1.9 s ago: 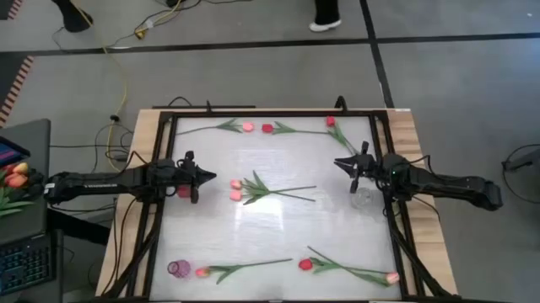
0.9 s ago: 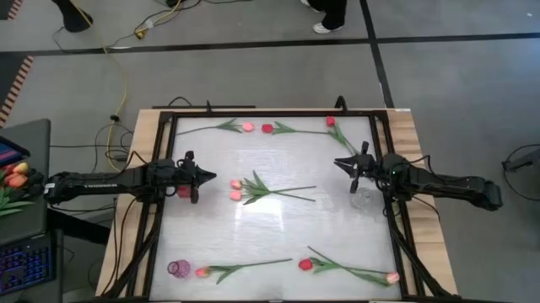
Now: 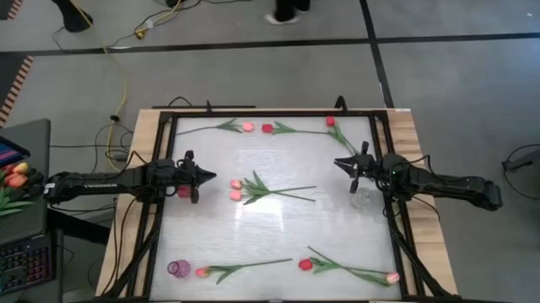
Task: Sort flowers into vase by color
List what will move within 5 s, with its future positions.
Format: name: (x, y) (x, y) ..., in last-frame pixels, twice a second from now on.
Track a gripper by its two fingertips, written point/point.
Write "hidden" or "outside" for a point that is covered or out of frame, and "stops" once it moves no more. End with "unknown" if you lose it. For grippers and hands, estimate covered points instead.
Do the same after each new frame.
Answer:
red tulip: (342, 139) (342, 139) (342, 139) (342, 139) (342, 139) (342, 139) (342, 139) (341, 139) (340, 139) (339, 125) (347, 134)
robot's left gripper: (217, 175)/(217, 175) (217, 175)/(217, 175) (218, 173)/(218, 173) (215, 148)/(218, 154) (232, 137)/(236, 146) (231, 140)/(235, 149) (232, 139)/(237, 148) stops
robot's right gripper: (334, 162)/(335, 160) (334, 162)/(335, 159) (335, 159)/(335, 156) (338, 151)/(340, 147) (339, 150)/(348, 141) (334, 150)/(344, 143) (340, 151)/(350, 145) (340, 155)/(349, 149) (345, 149)/(346, 149) (342, 135)/(342, 134) (337, 138)/(337, 138)

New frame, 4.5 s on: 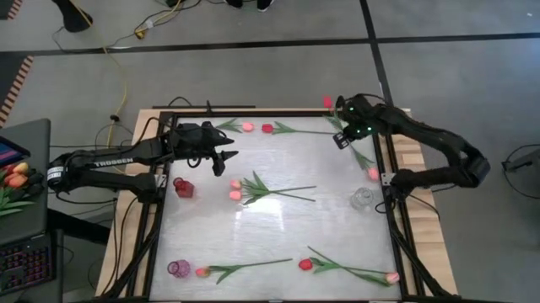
red tulip: (339, 125) (347, 134) (354, 142) (360, 145) (364, 144) (360, 154) (362, 162) (366, 169) (363, 174) stops
robot's left gripper: (235, 142)/(238, 151) (235, 142)/(238, 152) (235, 142)/(238, 152) (234, 140)/(238, 150) (234, 140)/(238, 149) (234, 140)/(238, 149) (233, 139)/(238, 148) (233, 139)/(238, 148) (234, 140)/(238, 149) (240, 146)/(242, 156) (246, 166)/(245, 177)
robot's right gripper: (342, 135)/(342, 134) (337, 138)/(337, 138) (351, 155)/(351, 154) (361, 156)/(361, 156) (362, 157)/(363, 157) (358, 167)/(359, 166) (359, 177)/(359, 175) (366, 182)/(367, 178) (374, 198)/(377, 190) (375, 228)/(382, 221) (368, 281)/(376, 272)

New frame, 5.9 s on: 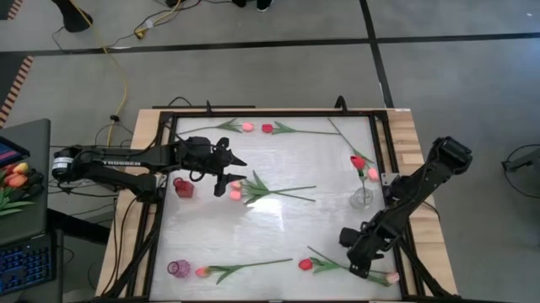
red tulip: (334, 267) (334, 267) (334, 267) (334, 267) (335, 268) (335, 268) (335, 268) (334, 267) (330, 248) (332, 223) (359, 204)
robot's right gripper: (355, 267)/(359, 254) (355, 268)/(355, 258) (359, 269)/(358, 260) (360, 275)/(358, 266) (357, 281)/(357, 272) (352, 277)/(352, 268) (352, 277)/(352, 272) (352, 274)/(352, 273) (344, 264)/(344, 264) (335, 227)/(335, 227) (357, 201)/(357, 201)

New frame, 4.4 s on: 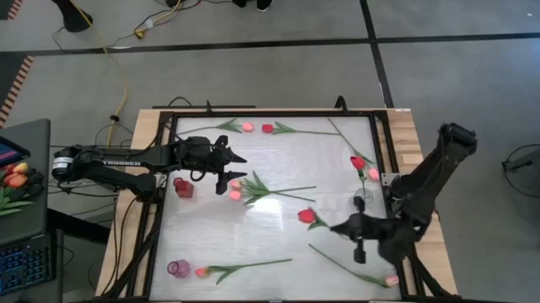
red tulip: (326, 226) (360, 206) (356, 195) stops
robot's right gripper: (332, 230)/(332, 230) (357, 203)/(357, 203) (359, 195)/(359, 194) (362, 189)/(362, 189) (360, 189)/(360, 188) (361, 193)/(361, 192) (362, 195)/(362, 190) (370, 205)/(371, 194) (382, 213)/(383, 204) (366, 199)/(366, 192) (358, 141)/(362, 133)

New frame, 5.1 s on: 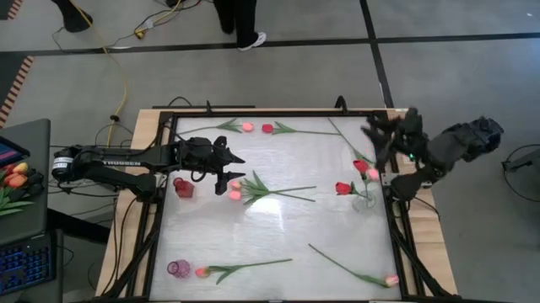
red tulip: (292, 130) (292, 130) (292, 130) (292, 130) (292, 130) (292, 130) (293, 129) (290, 125) (279, 114) (273, 110) (270, 110)
robot's left gripper: (245, 163)/(246, 174) (244, 159)/(246, 170) (244, 153)/(246, 163) (243, 153)/(245, 163) (243, 151)/(245, 162) (243, 151)/(245, 162) (243, 151)/(245, 162) (243, 152)/(245, 162) (254, 146)/(257, 155) (271, 131)/(276, 138) (281, 116)/(286, 123)
robot's right gripper: (361, 126)/(367, 119) (355, 113)/(363, 110) (324, 99)/(329, 96) (309, 124)/(312, 119) (312, 133)/(314, 127) (314, 134)/(315, 129) (318, 136)/(318, 136) (312, 132)/(312, 132) (303, 122)/(303, 122) (297, 120)/(297, 120) (293, 120)/(293, 119)

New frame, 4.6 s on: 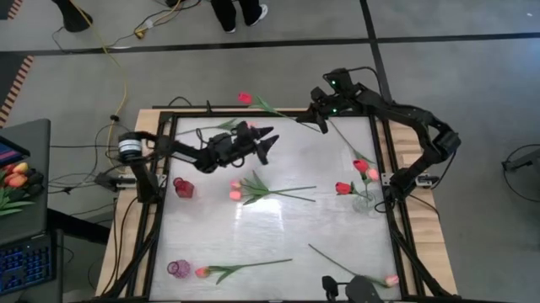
red tulip: (272, 110) (270, 110) (268, 109) (267, 110) (267, 111) (268, 113) (262, 115) (280, 135) (304, 162) (314, 176) (338, 176)
robot's left gripper: (274, 128)/(279, 135) (281, 114)/(285, 120) (278, 109)/(283, 115) (280, 110)/(282, 114) (281, 113)/(281, 113) (283, 117)/(283, 117) (273, 118)/(273, 118) (295, 137)/(295, 137) (315, 170)/(315, 170) (327, 189)/(327, 189) (352, 189)/(352, 189)
robot's right gripper: (295, 120)/(295, 120) (293, 119)/(293, 119) (292, 120)/(292, 120) (292, 120)/(292, 120) (292, 121)/(292, 120) (293, 115)/(293, 110) (308, 104)/(307, 96) (334, 101)/(336, 92) (345, 111)/(347, 101) (348, 116)/(350, 105) (350, 121)/(352, 110)

